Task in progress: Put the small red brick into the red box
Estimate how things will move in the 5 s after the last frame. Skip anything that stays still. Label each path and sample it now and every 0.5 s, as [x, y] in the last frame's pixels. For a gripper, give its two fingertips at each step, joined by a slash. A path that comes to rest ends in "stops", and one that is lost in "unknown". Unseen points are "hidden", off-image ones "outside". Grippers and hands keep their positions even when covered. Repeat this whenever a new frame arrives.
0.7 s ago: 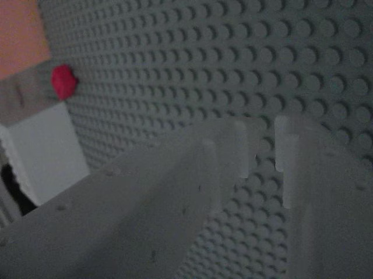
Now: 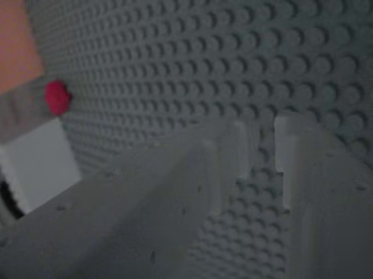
small red brick: [58, 98] [112, 66] [167, 34] [199, 32] [197, 74] [199, 105] [200, 136] [205, 157] [220, 139] [233, 124] [233, 124]
robot gripper: [256, 139]/[276, 139] [205, 139]/[276, 139] [154, 139]/[276, 139] [124, 138]/[276, 139] [126, 138]/[276, 139] [130, 138]/[276, 139] [134, 138]/[276, 139] [142, 138]/[276, 139] [170, 139]/[276, 139] [192, 139]/[276, 139] [192, 139]/[277, 139]

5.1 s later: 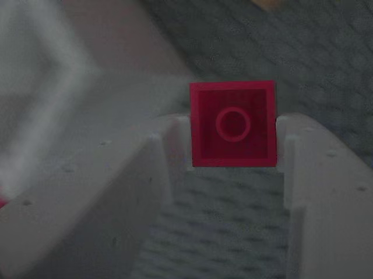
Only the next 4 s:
small red brick: [233, 124] [233, 124] [233, 124] [266, 105] [308, 82] [341, 64] hidden hidden hidden
robot gripper: [192, 139]/[277, 139] [192, 139]/[277, 139] [192, 139]/[277, 139] [192, 139]/[277, 139] [193, 139]/[276, 139] [202, 139]/[276, 139] [240, 140]/[276, 139] [255, 141]/[276, 139] [255, 141]/[276, 139]

